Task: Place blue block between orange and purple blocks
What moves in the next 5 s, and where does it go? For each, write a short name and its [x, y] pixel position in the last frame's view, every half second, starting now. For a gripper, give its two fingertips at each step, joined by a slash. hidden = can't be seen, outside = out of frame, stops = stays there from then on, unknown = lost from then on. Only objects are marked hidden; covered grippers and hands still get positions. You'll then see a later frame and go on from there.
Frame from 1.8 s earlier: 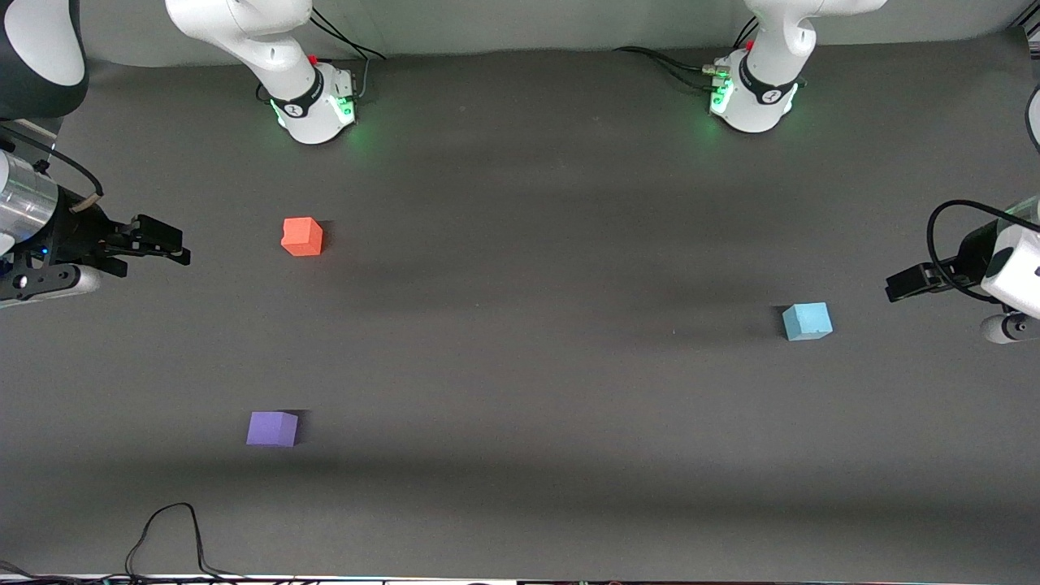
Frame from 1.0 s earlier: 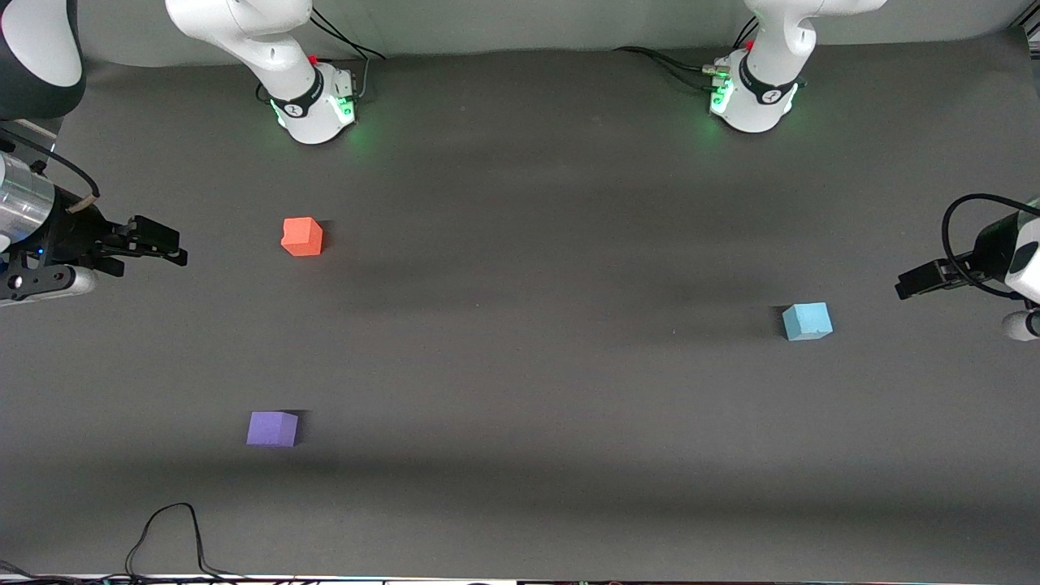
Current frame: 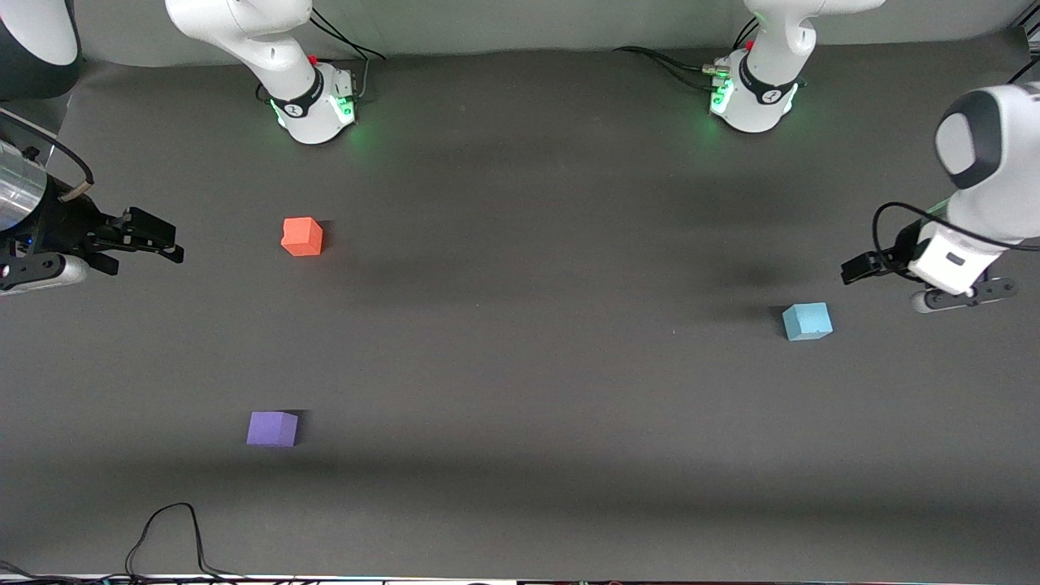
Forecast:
light blue block: [808, 322] [808, 322] [808, 322] [808, 322] [809, 323] [818, 321] [849, 308] [887, 283] [686, 289] hidden hidden
robot's left gripper: [848, 278]/[898, 269] [812, 300]/[856, 294] [794, 310]/[835, 304] [788, 315]/[828, 308] [785, 315]/[824, 309] [791, 317]/[816, 313] [827, 290]/[852, 287] [857, 272]/[885, 268] [660, 276]/[689, 267] [535, 287]/[559, 278] [509, 302]/[530, 294]
robot's right gripper: [120, 268]/[180, 257] [121, 268]/[180, 257] [120, 269]/[179, 258] [120, 269]/[179, 259] [120, 269]/[179, 259] [120, 269]/[179, 259] [120, 269]/[179, 260] [120, 269]/[178, 260] [121, 269]/[178, 261] [127, 272]/[183, 264] [143, 281]/[198, 273]

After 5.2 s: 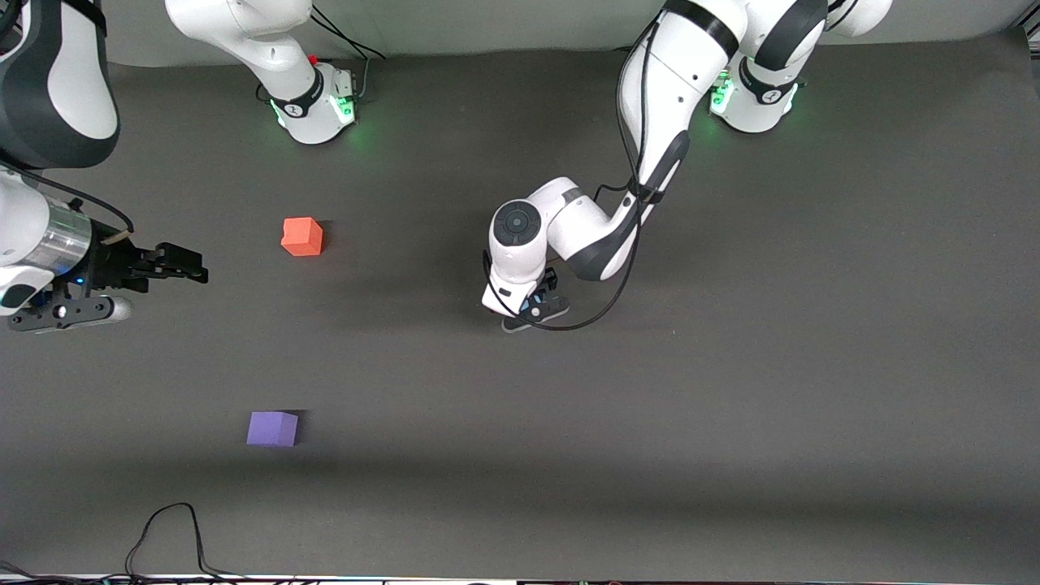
light blue block: hidden hidden [526, 307] [526, 307] [526, 307] [526, 307] [526, 307] [522, 309] [434, 319] [291, 330] [252, 329]
robot's left gripper: [507, 307]/[538, 295] [546, 317]/[590, 299] [731, 352]/[784, 334] [879, 329]/[937, 313] [872, 300]/[932, 286] [879, 287]/[939, 272] [873, 289]/[933, 274] [875, 289]/[935, 274] [873, 289]/[933, 274] stops
robot's right gripper: [150, 285]/[204, 277] [195, 292]/[248, 280] [294, 296]/[347, 288] [435, 297]/[484, 292] [490, 305]/[533, 297] [504, 306]/[546, 298] [508, 307]/[544, 299] [508, 313]/[534, 310] [439, 313]/[469, 316] [277, 320]/[311, 324] [232, 322]/[262, 322]

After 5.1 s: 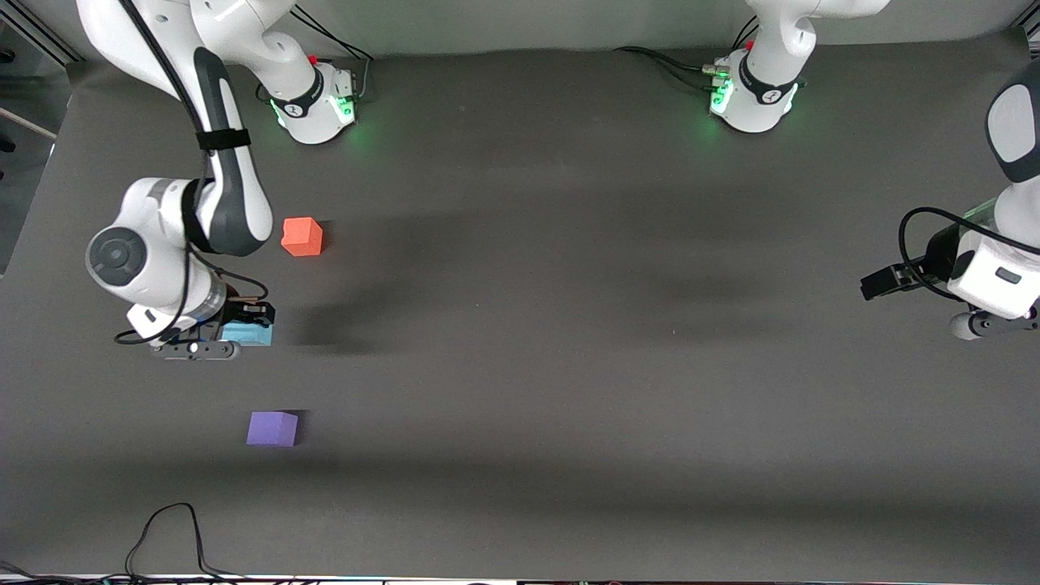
light blue block: [249, 328] [268, 323] [278, 323] [289, 322] stops
robot's left gripper: [868, 293]/[927, 278] [879, 294]/[940, 281] [884, 282]/[947, 270] stops
robot's right gripper: [235, 322]/[264, 322] [255, 316]/[281, 317] [278, 319]/[302, 317] [273, 319]/[304, 316] [265, 322]/[304, 319] [239, 330]/[278, 328] [200, 325]/[241, 324] [124, 321]/[174, 321] [123, 308]/[178, 308] [143, 273]/[198, 270] [153, 256]/[208, 254]

